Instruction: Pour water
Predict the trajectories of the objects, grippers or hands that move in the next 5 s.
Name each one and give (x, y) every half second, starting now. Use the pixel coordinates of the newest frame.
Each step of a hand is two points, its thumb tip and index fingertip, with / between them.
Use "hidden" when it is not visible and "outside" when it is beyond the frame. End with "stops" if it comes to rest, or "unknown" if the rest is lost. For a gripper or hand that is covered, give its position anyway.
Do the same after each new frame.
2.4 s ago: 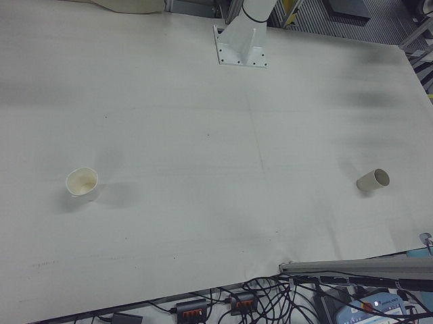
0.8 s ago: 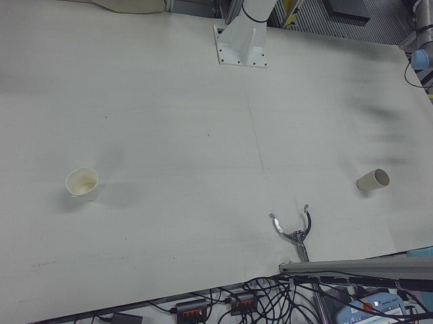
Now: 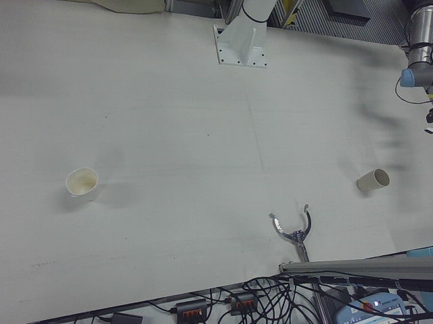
right robot hand: (425, 130)/(432, 178) (410, 138)/(432, 187) (397, 146)/(430, 194) (388, 151)/(421, 200) (380, 155)/(412, 204) (373, 158)/(403, 207) (371, 160)/(402, 208) (372, 161)/(405, 209) (370, 161)/(401, 209) (367, 161)/(398, 209) (364, 161)/(393, 208)

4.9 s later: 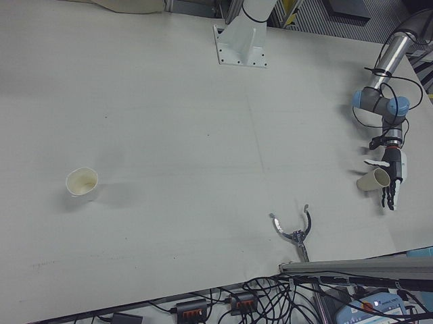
beige paper cup: (373, 180) (373, 180) (373, 180) (374, 179) (380, 176) (392, 170) (403, 164) (408, 158) (408, 152) (409, 147) (409, 146)
left robot hand: outside outside outside outside outside outside outside outside outside (61, 159)/(0, 215) (76, 161)/(2, 215)
right robot hand: (365, 161)/(394, 209) (361, 162)/(384, 202) (358, 164)/(373, 195) (360, 170)/(373, 189) (367, 170)/(379, 184) (379, 164)/(392, 179) (390, 158)/(405, 173) (395, 151)/(410, 167) (395, 145)/(411, 161) (396, 140)/(411, 156) (396, 139)/(411, 156)

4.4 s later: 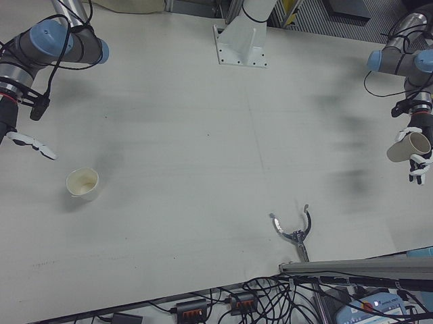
left robot hand: (56, 158)/(0, 215) (72, 160)/(1, 215) (85, 161)/(10, 213) (95, 159)/(32, 209) (95, 158)/(36, 207) (93, 157)/(33, 208) (97, 163)/(36, 214) (101, 169)/(40, 219) (105, 173)/(54, 218) (109, 177)/(69, 218) (111, 177)/(80, 210)

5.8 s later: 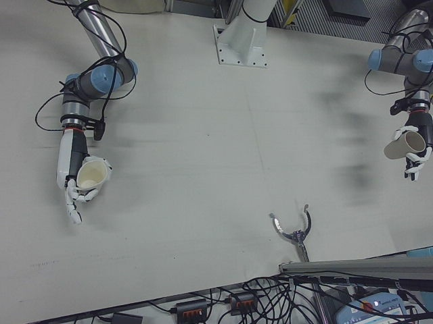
white paper cup: (92, 179) (103, 173) (116, 166) (146, 148) (178, 132) (219, 121) (257, 110) (273, 97) (292, 62) (287, 60) (281, 58)
beige paper cup: (405, 145) (391, 142) (375, 138) (344, 130) (318, 122) (308, 118) (298, 113) (282, 101) stops
left robot hand: (110, 175)/(95, 192) (122, 170)/(108, 187) (137, 164)/(123, 180) (166, 148)/(154, 163) (197, 133)/(188, 148) (235, 120)/(234, 138) (269, 107)/(277, 127) (283, 95)/(297, 115) (303, 49)/(321, 64) (298, 47)/(315, 61) (294, 45)/(310, 58)
right robot hand: (393, 139)/(407, 155) (380, 135)/(392, 151) (365, 130)/(375, 147) (334, 120)/(341, 138) (308, 111)/(313, 130) (298, 106)/(303, 125) (288, 100)/(292, 119) (273, 87)/(274, 103) stops

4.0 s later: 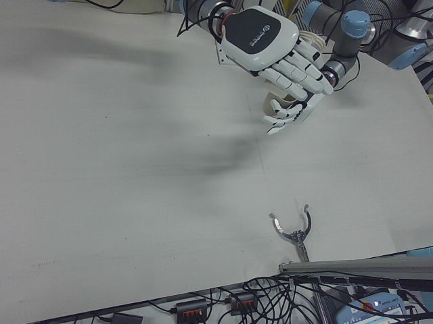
white paper cup: (292, 62) (287, 60) (281, 58) (274, 57) (261, 61) (248, 65) (232, 70) (196, 85) (165, 103) (135, 120) (124, 128)
beige paper cup: (281, 99) (281, 99) (281, 99) (281, 99) (283, 98) (285, 97) (289, 97) (315, 112) (354, 135) (393, 157) (412, 166)
left robot hand: (303, 49)/(321, 64) (298, 47)/(315, 61) (294, 45)/(310, 58) (288, 44)/(303, 57) (277, 49)/(290, 63) (265, 55)/(276, 70) (251, 63)/(258, 80) (210, 87)/(205, 107) (183, 105)/(173, 125) (156, 122)/(140, 144) (146, 129)/(128, 151)
right robot hand: (273, 86)/(273, 101) (273, 86)/(272, 101) (273, 86)/(272, 102) (273, 86)/(272, 102) (273, 85)/(275, 101) (274, 84)/(277, 101) (277, 85)/(282, 102) (302, 100)/(309, 118) (342, 125)/(351, 142) (382, 150)/(393, 167) (402, 161)/(414, 176)

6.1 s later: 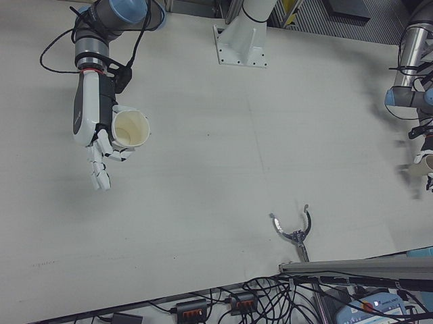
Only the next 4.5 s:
white paper cup: (129, 130) (132, 131) (134, 132) (137, 132) (137, 133) (138, 133) (136, 134) (134, 136) (136, 153) (141, 178)
beige paper cup: (424, 165) (422, 166) (420, 167) (418, 167) stops
left robot hand: (148, 128)/(133, 150) (150, 128)/(135, 151) (152, 129)/(137, 152) (154, 129)/(139, 152) (155, 129)/(140, 153) (155, 130)/(141, 153) (154, 131)/(139, 155) (152, 134)/(136, 156) (150, 141)/(133, 165) (149, 151)/(129, 176)
right robot hand: (415, 162)/(428, 175) (413, 162)/(426, 175) (410, 163)/(423, 175) (408, 163)/(421, 175) (407, 160)/(426, 184) (406, 157)/(432, 192) (411, 153)/(432, 192) (417, 149)/(432, 190) outside outside

